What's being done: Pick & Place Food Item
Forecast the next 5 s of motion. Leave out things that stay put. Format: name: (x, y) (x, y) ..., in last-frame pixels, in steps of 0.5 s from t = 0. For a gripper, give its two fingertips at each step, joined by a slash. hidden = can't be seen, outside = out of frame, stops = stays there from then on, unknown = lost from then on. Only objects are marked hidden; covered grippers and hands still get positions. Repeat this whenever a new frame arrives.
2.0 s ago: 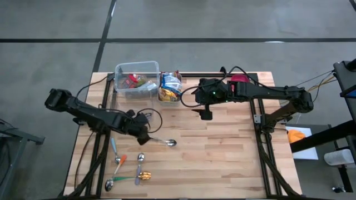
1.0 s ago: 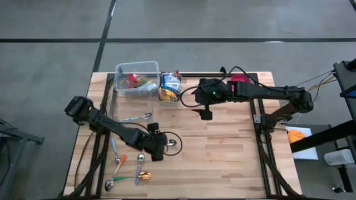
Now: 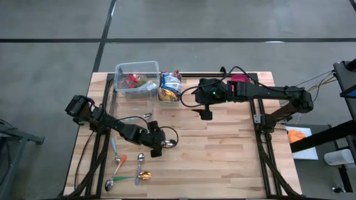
silver spoon: (162, 141) (162, 141) (162, 141) (161, 140) (161, 138) (153, 128) (138, 114) (131, 108) (130, 103) (135, 105) (135, 108)
robot's left gripper: (163, 135)/(164, 145) (163, 138)/(163, 144) (163, 140)/(163, 142) (162, 141)/(162, 141) (164, 140)/(164, 140) (156, 128)/(157, 128) (133, 113)/(133, 113) (131, 109)/(131, 109) (132, 104)/(132, 104) (136, 104)/(136, 105) (137, 109)/(137, 109)

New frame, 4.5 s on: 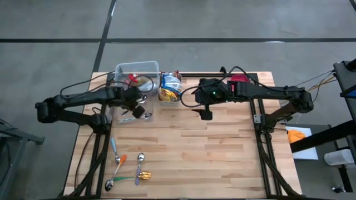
robot's left gripper: (136, 104)/(136, 105) (137, 109)/(137, 109) (137, 109)/(139, 111) (136, 107)/(140, 109) (132, 105)/(137, 107) (131, 117)/(136, 118) (132, 126)/(137, 127) (139, 138)/(144, 139) (144, 140)/(149, 141) stops

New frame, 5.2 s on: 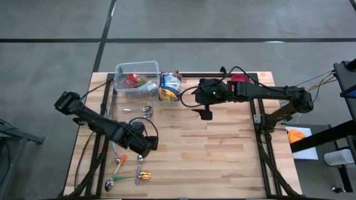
purple-handled spoon: (139, 168) (139, 168) (139, 168) (139, 168) (139, 168) (139, 168) (139, 168) (139, 168) (139, 168) (140, 168) (143, 155)
robot's left gripper: (144, 142)/(149, 143) (145, 151)/(150, 151) (139, 157)/(144, 157) (136, 166)/(142, 166) (137, 164)/(142, 163) (137, 163)/(141, 162) (138, 161)/(141, 161) (138, 163)/(142, 163) (139, 161)/(141, 162) stops

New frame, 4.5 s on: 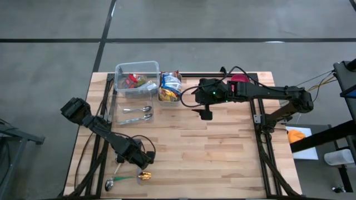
purple-handled spoon: (140, 168) (143, 155) (146, 141) (146, 128) (142, 113) (138, 109) (134, 110) (135, 113) stops
robot's left gripper: (140, 161)/(140, 161) (141, 161)/(141, 161) (148, 144)/(148, 144) (150, 118)/(150, 118) (144, 107)/(145, 107) (139, 103)/(139, 103) (130, 108)/(130, 108) (131, 110)/(132, 109) (129, 110)/(133, 108) (131, 109)/(135, 108) (139, 120)/(143, 120)

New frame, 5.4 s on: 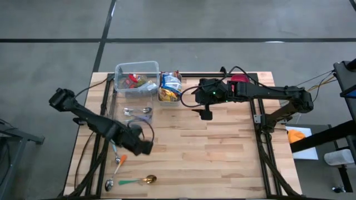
robot's left gripper: (140, 148)/(145, 149) (136, 170)/(140, 172) (136, 174)/(141, 177) (142, 181)/(146, 185) (140, 195)/(143, 198) (139, 189)/(142, 193) (143, 179)/(145, 184) (143, 178)/(144, 184) (142, 177)/(144, 182) (142, 177)/(143, 182) (144, 179)/(144, 179)

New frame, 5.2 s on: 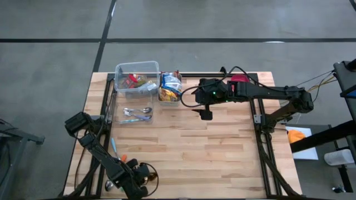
gold spoon with green handle: (140, 181) (144, 178) (150, 159) (149, 140) (136, 130) (130, 118) (134, 110) stops
robot's left gripper: (144, 180)/(145, 180) (150, 178)/(150, 178) (159, 153)/(159, 153) (159, 138)/(159, 138) (144, 126)/(144, 127) (135, 113)/(135, 114) (137, 106)/(137, 106) (136, 105)/(136, 106) (138, 108)/(139, 109) (137, 107)/(140, 111) (135, 110)/(139, 113)

